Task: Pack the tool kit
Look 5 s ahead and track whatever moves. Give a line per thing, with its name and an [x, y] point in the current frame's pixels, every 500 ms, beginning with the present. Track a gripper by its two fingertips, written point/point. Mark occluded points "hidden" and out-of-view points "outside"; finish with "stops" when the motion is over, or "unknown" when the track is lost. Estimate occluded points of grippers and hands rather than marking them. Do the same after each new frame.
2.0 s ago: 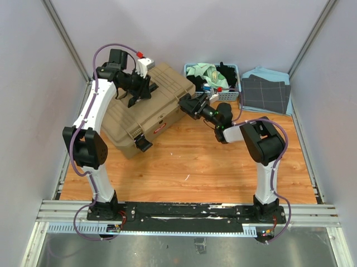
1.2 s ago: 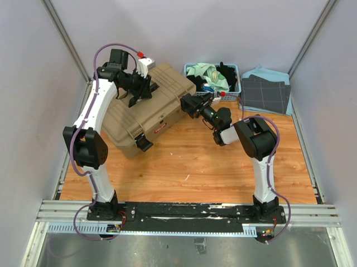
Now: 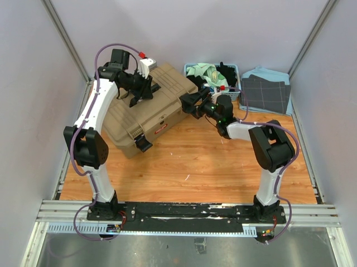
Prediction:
robot's right gripper: [182, 97]/[186, 107] [182, 97]/[187, 107] [182, 98]/[188, 109] [183, 99]/[190, 110] [183, 101]/[191, 111] [182, 100]/[193, 110] [183, 101]/[196, 108] [183, 102]/[194, 107] [183, 103]/[193, 108] [182, 105]/[191, 110] [179, 104]/[186, 109]

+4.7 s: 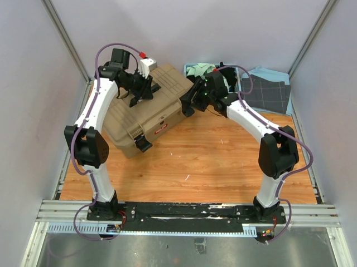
robot's left gripper: [151, 95]/[153, 98] [148, 95]/[151, 97] [147, 95]/[150, 97] [147, 95]/[150, 97] [147, 94]/[150, 97] [145, 94]/[148, 96] [145, 94]/[148, 96] [142, 94]/[145, 96] stops
robot's right gripper: [182, 104]/[190, 110] [178, 103]/[185, 109] [177, 103]/[183, 109] [177, 103]/[185, 110] [176, 103]/[185, 110] [175, 102]/[185, 110] [174, 102]/[184, 110] [170, 101]/[181, 108] [171, 101]/[183, 107] stops

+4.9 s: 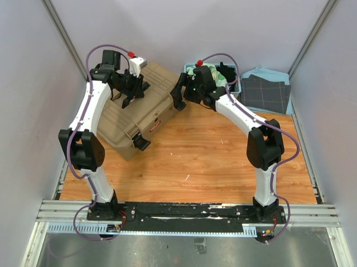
tan plastic toolbox: [139, 110] [137, 110] [133, 111] [132, 111] [130, 112] [127, 113] [125, 113] [124, 113] [129, 111] [138, 109] [140, 107]
robot's left gripper: [142, 94]/[145, 96] [140, 95]/[143, 97] [137, 96]/[140, 98] [137, 96]/[140, 98] [134, 98]/[137, 100] [130, 98]/[133, 100] [127, 96]/[131, 98] [124, 96]/[128, 98] [134, 96]/[137, 98] [146, 91]/[149, 92] [147, 90]/[150, 92]
robot's right gripper: [170, 101]/[185, 106] [167, 103]/[181, 108] [164, 104]/[178, 111] [164, 104]/[176, 114] [160, 106]/[171, 117] [156, 105]/[164, 117] [152, 103]/[160, 116] [149, 100]/[158, 112] [158, 114]/[176, 118] [163, 166]/[181, 160] [176, 133]/[194, 127]

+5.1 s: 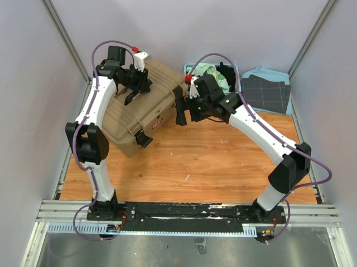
tan plastic toolbox: [141, 107] [147, 104] [145, 113] [143, 121] [149, 124] [153, 125] [155, 125] [155, 124] [151, 121] [147, 118] [147, 117]
robot's left gripper: [148, 89]/[151, 91] [154, 86]/[156, 89] [154, 97]/[155, 100] [145, 108]/[146, 112] [154, 110]/[154, 114] [160, 112]/[160, 116] [162, 109]/[162, 112] [162, 106]/[162, 110] [139, 70]/[152, 84] [115, 96]/[131, 101] [103, 98]/[120, 100]
robot's right gripper: [176, 123]/[194, 117] [180, 120]/[197, 111] [181, 106]/[196, 95] [177, 110]/[189, 97] [176, 110]/[186, 94] [170, 119]/[176, 103] [164, 113]/[167, 103] [163, 111]/[164, 107] [161, 105]/[163, 103] [158, 101]/[162, 99] [159, 101]/[163, 100]

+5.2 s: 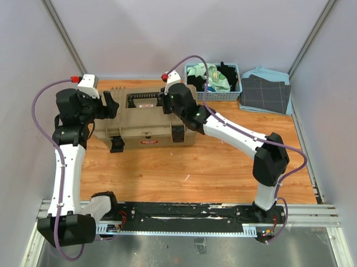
tan plastic toolbox: [147, 117] [147, 117] [147, 117] [147, 117] [146, 118] [141, 118] [140, 116] [146, 114] [151, 114] [154, 115] [155, 116]
robot's left gripper: [102, 102]/[118, 103] [108, 124]/[121, 129] [108, 120]/[121, 123] [109, 116]/[121, 118] [109, 116]/[121, 118] [106, 117]/[118, 118] [97, 123]/[108, 122] [91, 127]/[101, 123] [104, 133]/[109, 125] [103, 133]/[107, 126] [107, 127]/[112, 122]
robot's right gripper: [162, 100]/[163, 100] [160, 102]/[164, 100] [170, 90]/[181, 74] [162, 103]/[163, 91] [148, 108]/[148, 103] [143, 106]/[144, 103] [136, 104]/[139, 101] [149, 99]/[152, 97] [153, 101]/[156, 98] [156, 102]/[159, 99] [158, 103]/[161, 100]

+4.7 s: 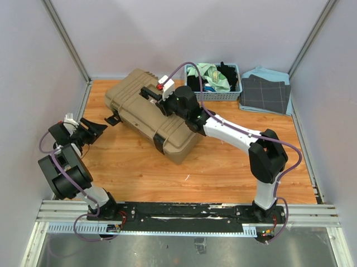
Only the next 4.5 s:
tan plastic toolbox: [155, 115] [156, 116] [156, 116] [157, 115] [160, 114] [162, 113] stops
robot's left gripper: [102, 132]/[106, 125] [113, 125]/[118, 121] [112, 119]/[116, 115] [113, 117]/[116, 114] [119, 112]/[123, 111] [122, 109]/[125, 112] [122, 107]/[124, 109] [120, 101]/[123, 103] stops
robot's right gripper: [157, 102]/[160, 100] [159, 103]/[162, 100] [159, 103]/[162, 101] [159, 103]/[162, 101] [162, 102]/[165, 100] [164, 102]/[167, 99] stops

